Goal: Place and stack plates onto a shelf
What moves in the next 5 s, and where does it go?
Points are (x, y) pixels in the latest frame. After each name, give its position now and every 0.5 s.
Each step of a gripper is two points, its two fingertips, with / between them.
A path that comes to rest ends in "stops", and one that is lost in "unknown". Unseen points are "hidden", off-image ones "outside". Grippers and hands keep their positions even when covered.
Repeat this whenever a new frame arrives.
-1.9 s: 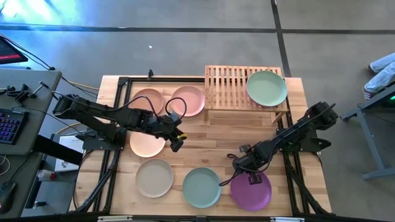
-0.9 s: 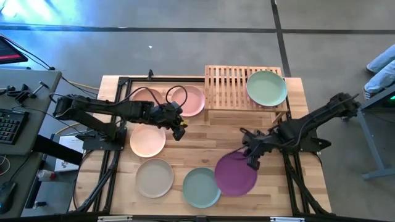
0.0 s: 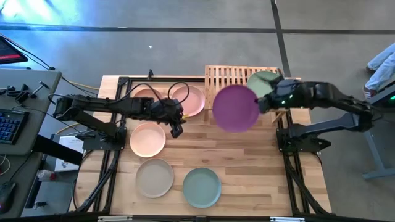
purple plate: (236, 108) (252, 83) (263, 79) (266, 81) (268, 85) (268, 88) stops
robot's left gripper: (184, 117)/(186, 121) (181, 114)/(182, 117) (180, 110)/(181, 113) (178, 105)/(180, 108) (177, 102)/(179, 105) (178, 101)/(179, 105) (177, 101)/(179, 104) (180, 109)/(181, 112) (182, 113)/(182, 116) stops
robot's right gripper: (255, 100)/(255, 100) (274, 80)/(274, 80) (284, 77)/(284, 77) (285, 80)/(285, 80) (288, 83)/(288, 83) (288, 82)/(291, 83) (276, 82)/(280, 84) (258, 78)/(260, 78) (253, 78)/(255, 78) stops

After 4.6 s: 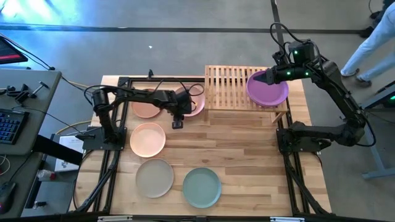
pink plate: (188, 101) (185, 99) (182, 98) (179, 94) (182, 100) (184, 109) (185, 115) (190, 114) (194, 112) (195, 111) (200, 110)
robot's left gripper: (183, 115)/(183, 119) (182, 115)/(182, 115) (180, 113)/(180, 113) (175, 110)/(175, 110) (173, 118)/(173, 118) (170, 126)/(170, 126) (173, 129)/(173, 129) (178, 128)/(178, 128) (183, 126)/(183, 126) (183, 126)/(183, 127) (184, 126)/(182, 130)
robot's right gripper: (253, 78)/(255, 78) (254, 77)/(256, 77) (250, 75)/(252, 74) (242, 77)/(243, 75) (228, 95)/(230, 93) (214, 108)/(217, 107) (210, 110)/(213, 108) (210, 109)/(213, 108) (212, 108)/(212, 108) stops

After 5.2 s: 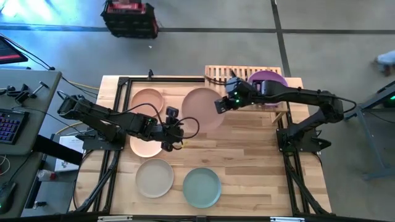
pink plate: (203, 110) (224, 93) (243, 86) (262, 81) (264, 82) (266, 82) (268, 83) (268, 84) stops
robot's left gripper: (183, 124)/(182, 129) (183, 117)/(183, 122) (182, 98)/(183, 102) (177, 80)/(179, 84) (172, 72)/(173, 77) (172, 73)/(173, 77) (172, 72)/(173, 77) (171, 73)/(173, 78) (171, 73)/(173, 78) (170, 74)/(172, 79) (164, 91)/(166, 95)
robot's right gripper: (219, 104)/(219, 104) (241, 89)/(241, 89) (262, 84)/(262, 84) (280, 83)/(280, 83) (282, 84)/(282, 84) (283, 90)/(283, 90) (281, 93)/(281, 93) (280, 91)/(282, 93) (283, 89)/(286, 92) (281, 91)/(284, 93) (261, 80)/(263, 79)

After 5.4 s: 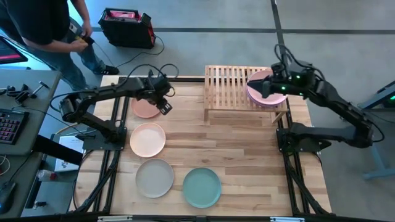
terracotta plate: (147, 103) (147, 103) (147, 103) (147, 103) (147, 103) (151, 101) (169, 81) (189, 61) (201, 66) (199, 81) (196, 92)
robot's left gripper: (161, 101)/(163, 104) (157, 107)/(160, 110) (157, 111)/(160, 113) (156, 114)/(159, 116) (157, 115)/(158, 116) (162, 111)/(162, 111) (172, 93)/(172, 93) (187, 79)/(187, 79) (193, 85)/(193, 85) (184, 98)/(184, 98) (181, 109)/(181, 109)
robot's right gripper: (247, 83)/(249, 82) (238, 86)/(240, 84) (238, 86)/(240, 84) (238, 86)/(240, 84) (238, 86)/(240, 84) (238, 86)/(240, 84) (238, 86)/(240, 84) (239, 72)/(241, 70) (242, 58)/(245, 56) (227, 75)/(229, 73) (217, 90)/(220, 90)

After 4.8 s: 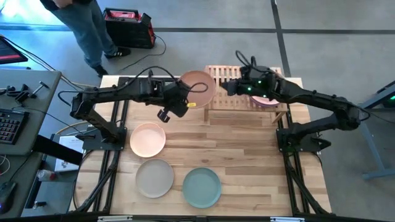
terracotta plate: (196, 89) (197, 95) (198, 96) (199, 96) (201, 96) (206, 89) (215, 79) (223, 73) (227, 75) (227, 83) (228, 87)
robot's left gripper: (183, 105)/(183, 105) (181, 111)/(181, 111) (182, 110)/(182, 110) (184, 109)/(184, 109) (186, 108)/(184, 111) (182, 98)/(181, 103) (180, 93)/(180, 97) (181, 95)/(181, 99) stops
robot's right gripper: (220, 84)/(222, 83) (214, 95)/(217, 96) (215, 97)/(217, 97) (217, 97)/(217, 97) (218, 97)/(218, 97) (224, 90)/(224, 90) (234, 76)/(234, 76) (240, 66)/(240, 66) (242, 63)/(242, 63) (238, 73)/(238, 73) (239, 75)/(239, 75)

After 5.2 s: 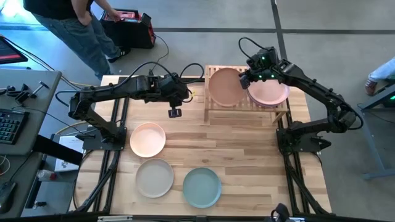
robot's left gripper: (183, 94)/(183, 98) (183, 94)/(183, 98) (182, 94)/(183, 98) (180, 95)/(181, 100) (170, 108)/(172, 111) (160, 126)/(163, 129) (162, 136)/(165, 138) (162, 143)/(165, 145) (161, 147)/(164, 149) (160, 149)/(160, 149) (164, 149)/(164, 149)
robot's right gripper: (239, 75)/(239, 75) (240, 73)/(240, 73) (239, 71)/(239, 71) (235, 68)/(237, 66) (230, 67)/(231, 65) (224, 77)/(225, 75) (219, 88)/(220, 86) (218, 100)/(218, 98) stops

